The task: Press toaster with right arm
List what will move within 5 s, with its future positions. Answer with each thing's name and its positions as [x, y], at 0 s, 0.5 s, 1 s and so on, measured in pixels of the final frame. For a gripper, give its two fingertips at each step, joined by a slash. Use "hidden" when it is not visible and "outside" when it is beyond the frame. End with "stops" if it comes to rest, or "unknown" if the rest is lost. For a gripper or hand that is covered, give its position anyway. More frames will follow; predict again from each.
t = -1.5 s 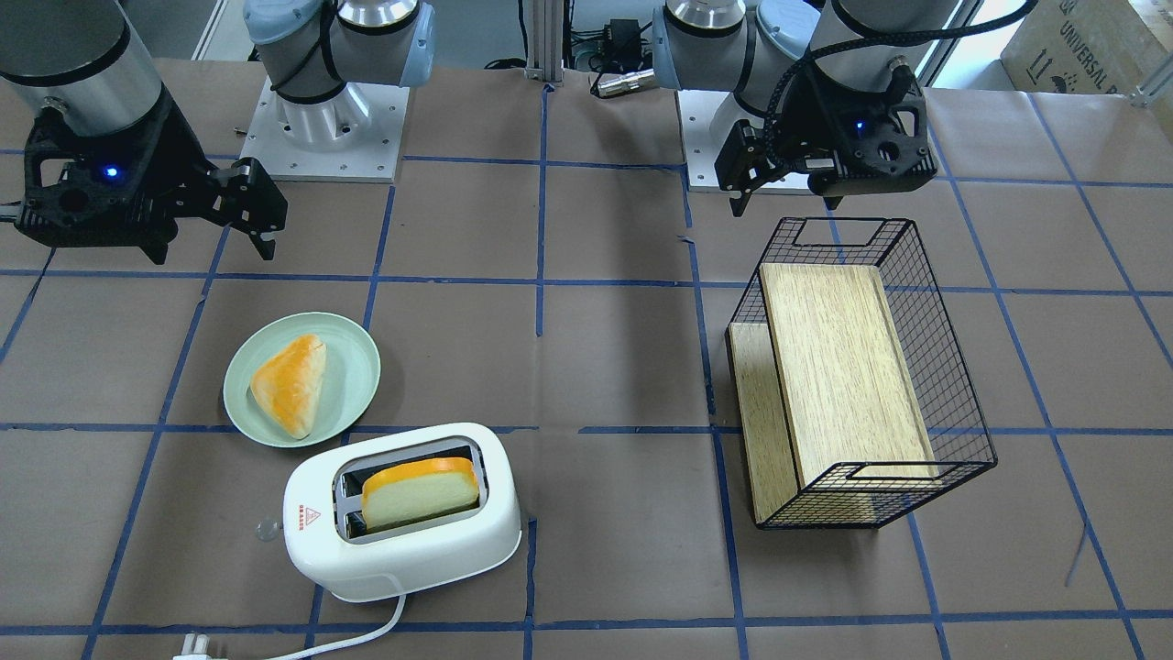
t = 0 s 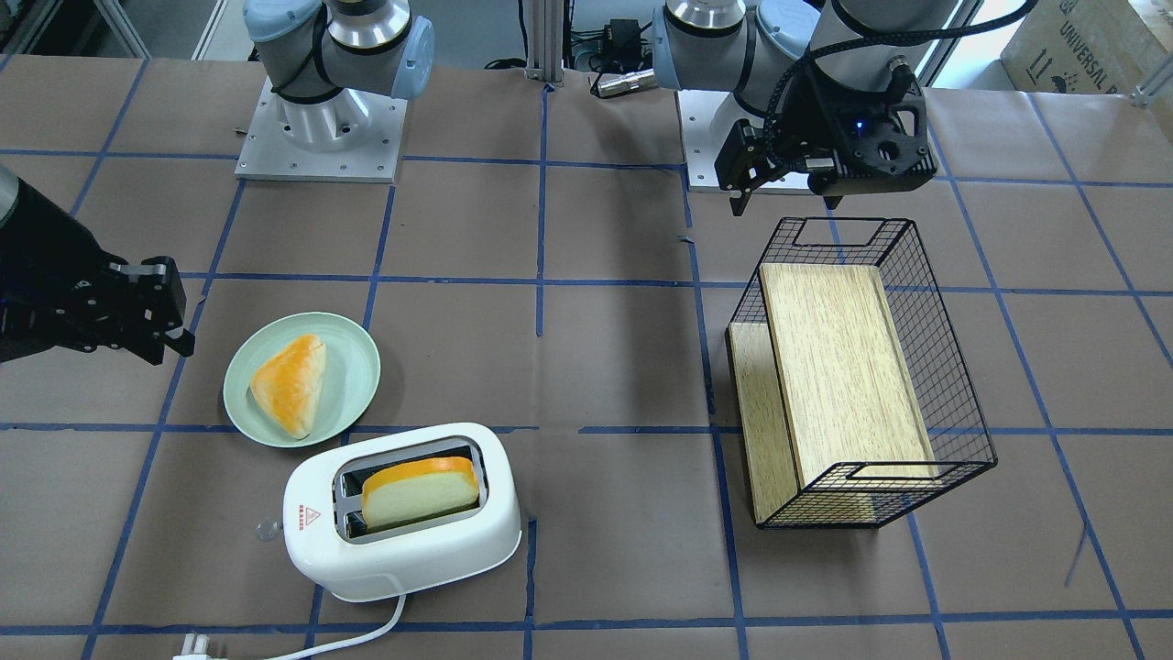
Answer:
robot's right gripper: [197, 348]/[164, 357] [212, 443]/[211, 443] [226, 510]/[226, 510] [247, 524]/[247, 524] [258, 527]/[258, 527] [272, 522]/[272, 522] [273, 526]/[272, 526] [278, 529]/[278, 529] [281, 532]/[281, 532] [284, 534]/[284, 535] [273, 536]/[273, 536]

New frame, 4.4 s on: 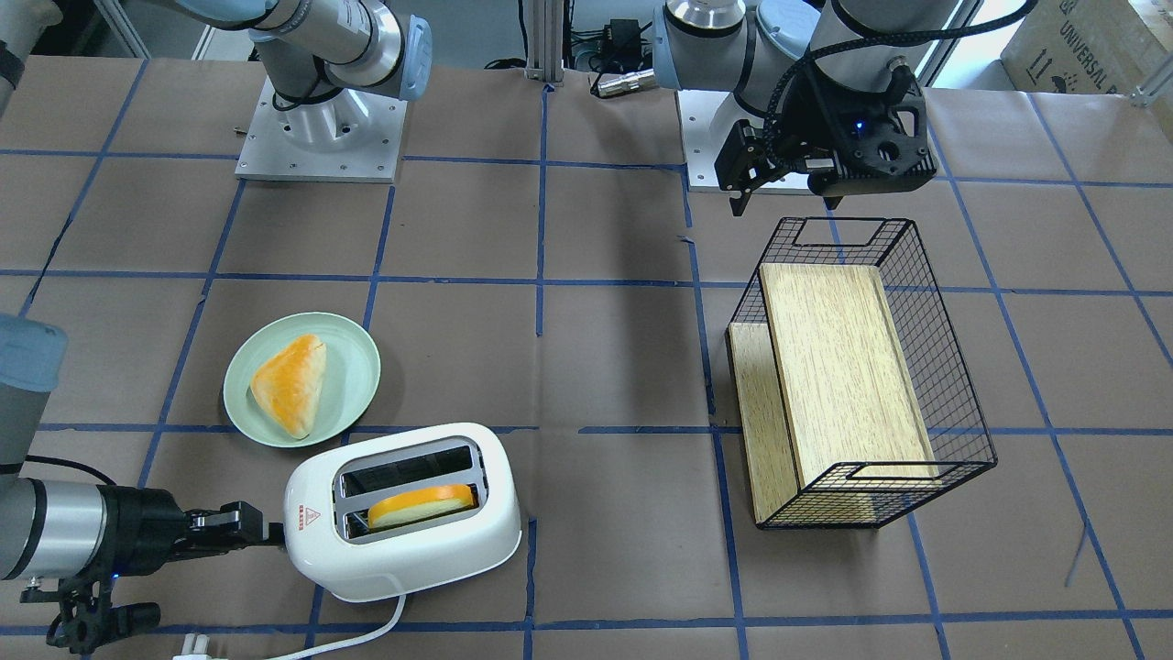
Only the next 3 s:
robot's right gripper: [283, 534]/[283, 534] [283, 535]/[282, 535] [242, 517]/[211, 528] [219, 453]/[113, 486] [229, 421]/[116, 452] [264, 318]/[156, 330] [289, 267]/[191, 275]

